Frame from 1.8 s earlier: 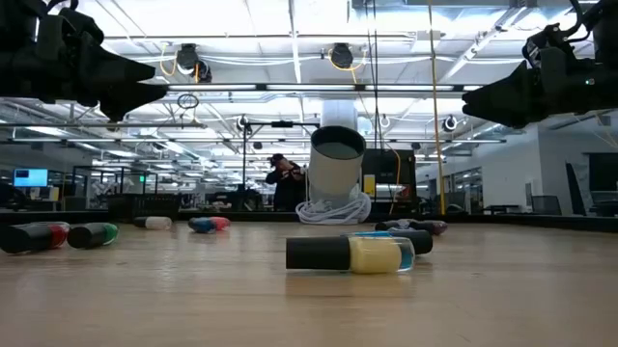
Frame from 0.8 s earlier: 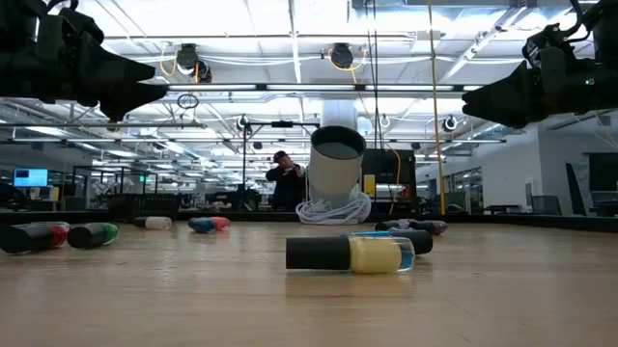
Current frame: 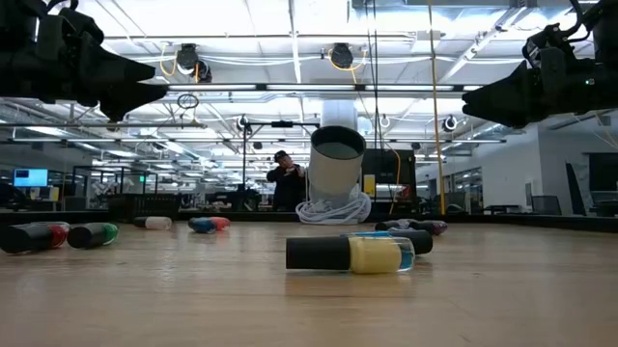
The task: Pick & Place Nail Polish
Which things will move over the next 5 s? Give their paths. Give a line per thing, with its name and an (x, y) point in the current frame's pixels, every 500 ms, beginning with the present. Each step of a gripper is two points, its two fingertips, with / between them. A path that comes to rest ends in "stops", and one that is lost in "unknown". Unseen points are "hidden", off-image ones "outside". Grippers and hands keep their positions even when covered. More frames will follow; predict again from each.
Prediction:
robot's right gripper: (465, 103)/(464, 112) (465, 103)/(464, 112) (465, 103)/(464, 112) (465, 103)/(464, 112) (465, 103)/(464, 112) (465, 103)/(464, 112) (465, 103)/(464, 112) (464, 91)/(463, 105) (464, 72)/(464, 97) (461, 64)/(461, 92) (406, 146)/(426, 158)

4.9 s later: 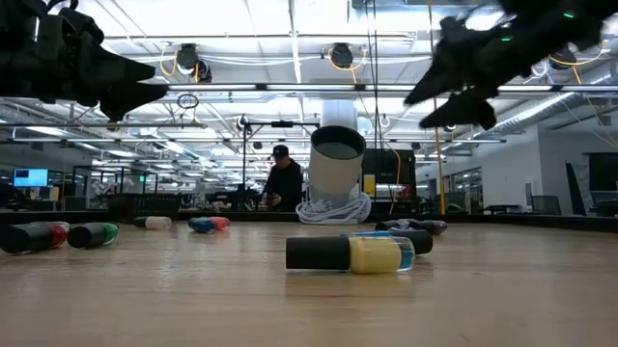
peach nail polish bottle: (411, 225) (411, 225) (411, 225) (411, 225) (411, 225) (396, 201) (364, 157) (341, 128) (343, 134) (339, 131) (316, 132)
dark purple nail polish bottle: (429, 227) (429, 227) (437, 228) stops
robot's left gripper: (167, 89)/(157, 72) (167, 90)/(157, 72) (167, 90)/(157, 72) (167, 90)/(157, 72) (167, 90)/(157, 72) (167, 90)/(157, 72) (167, 89)/(156, 71) (167, 82)/(157, 62) (167, 88)/(158, 58) (171, 120)/(175, 91) (217, 121)/(227, 98)
robot's right gripper: (404, 114)/(419, 133) (401, 197)/(430, 204) (405, 232)/(431, 234) (409, 231)/(427, 232) (413, 231)/(424, 232) (401, 211)/(405, 211) (350, 136)/(352, 136) (351, 146)/(352, 144) (349, 140)/(348, 137) (343, 137)/(342, 133) (318, 139)/(318, 135)

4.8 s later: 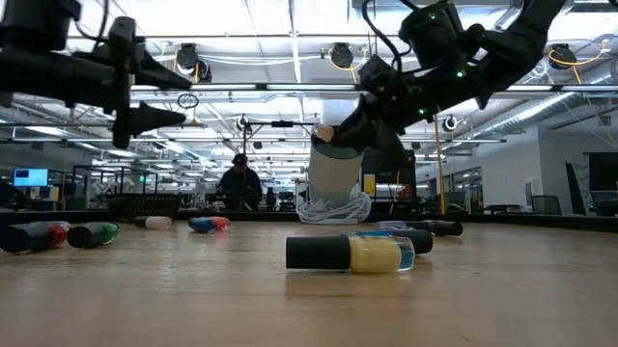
peach nail polish bottle: (330, 136) (294, 126) (294, 125) (294, 125) (292, 123) (273, 113) (216, 131) (160, 149) (140, 162) (172, 155) hidden
robot's left gripper: (191, 118)/(197, 89) (254, 124)/(268, 107) (292, 131)/(309, 117) (291, 130)/(308, 119) (300, 125)/(303, 122) (270, 100)/(273, 98) (196, 126)/(199, 125) (151, 146)/(156, 146) (138, 160)/(144, 160) (149, 181)/(154, 180) (214, 75)/(212, 70)
robot's right gripper: (330, 140)/(330, 136) (299, 134)/(299, 129) (298, 132)/(298, 127) (299, 132)/(299, 128) (297, 133)/(298, 127) (311, 131)/(319, 123) (349, 112)/(359, 111) (362, 109)/(373, 109) stops

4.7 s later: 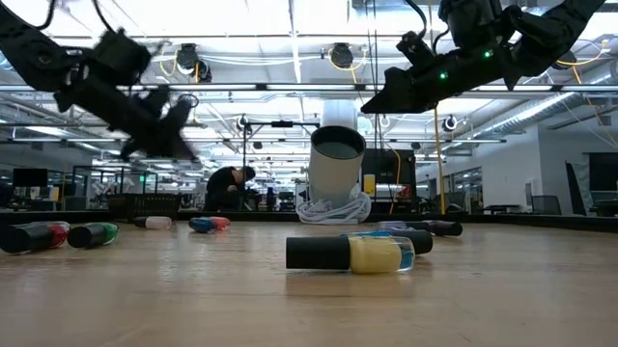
peach nail polish bottle: (185, 152) hidden hidden (171, 54) (150, 140) (134, 170) hidden hidden hidden hidden hidden
robot's left gripper: (198, 150)/(201, 148) (187, 11)/(180, 5) outside (218, 111)/(219, 108) (159, 152)/(163, 152) (132, 161)/(143, 160) (131, 166)/(143, 165) (142, 172)/(152, 170) (141, 170)/(152, 169) (149, 168)/(159, 166) (152, 178)/(162, 175)
robot's right gripper: (363, 110)/(373, 110) (363, 110)/(373, 110) (362, 109)/(373, 109) (362, 109)/(373, 110) (362, 109)/(373, 110) (362, 109)/(373, 110) (362, 111)/(372, 111) (405, 174)/(405, 177) (435, 204)/(443, 206) (447, 235)/(454, 231) (452, 235)/(454, 233)

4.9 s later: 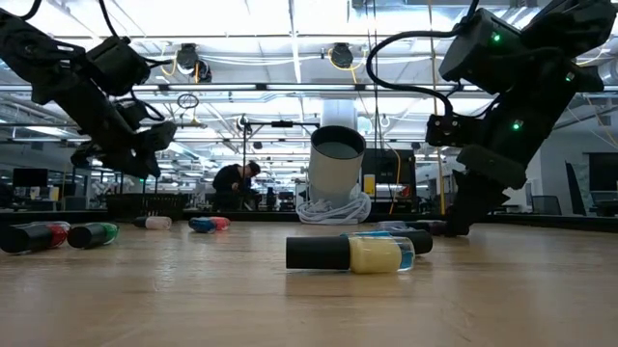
dark purple nail polish bottle: (443, 228) (409, 185) (376, 141) (349, 107) (349, 109) (350, 112) (351, 112) (351, 112) (352, 104) (347, 77) (338, 53)
robot's left gripper: (150, 177)/(160, 175) (161, 177)/(170, 174) (222, 108)/(224, 97) (233, 90)/(232, 76) (317, 110)/(325, 79) (347, 124)/(363, 88) (351, 126)/(367, 90) (355, 118)/(362, 103) (357, 113)/(360, 107) (347, 72)/(349, 68) (338, 41)/(336, 42)
robot's right gripper: (451, 236)/(454, 232) (444, 227)/(445, 225) (384, 150)/(384, 147) (357, 119)/(357, 116) (359, 123)/(359, 120) (359, 124)/(359, 121) (359, 123)/(359, 120) (358, 122)/(358, 118) (359, 122)/(359, 119) (359, 121)/(366, 113) (369, 139)/(377, 133)

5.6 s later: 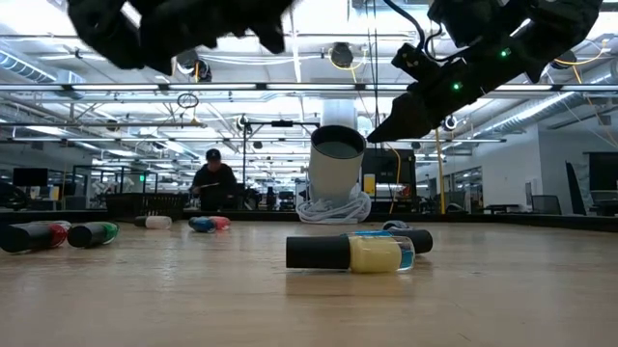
dark purple nail polish bottle: hidden hidden hidden (295, 118) (197, 145) (148, 148) (136, 167) (133, 185) (134, 200) hidden hidden
black plastic basket: (147, 206) (147, 206) (147, 206) (147, 206) (147, 206) (147, 206) (147, 206) (147, 206) (148, 206) (154, 206) (161, 205)
robot's left gripper: outside outside outside (291, 120)/(292, 115) (197, 146)/(201, 146) (148, 151)/(153, 152) (134, 169)/(139, 172) (133, 180)/(139, 184) (129, 178)/(144, 186) (130, 183)/(146, 191) (206, 192)/(219, 190)
robot's right gripper: (370, 140)/(378, 134) (369, 138)/(377, 132) (369, 138)/(377, 133) (369, 139)/(377, 134) (370, 140)/(378, 134) (372, 144)/(381, 139) (372, 144)/(381, 139) (372, 144)/(381, 139) (372, 144)/(381, 139) (367, 144)/(369, 142) (407, 198)/(396, 196)

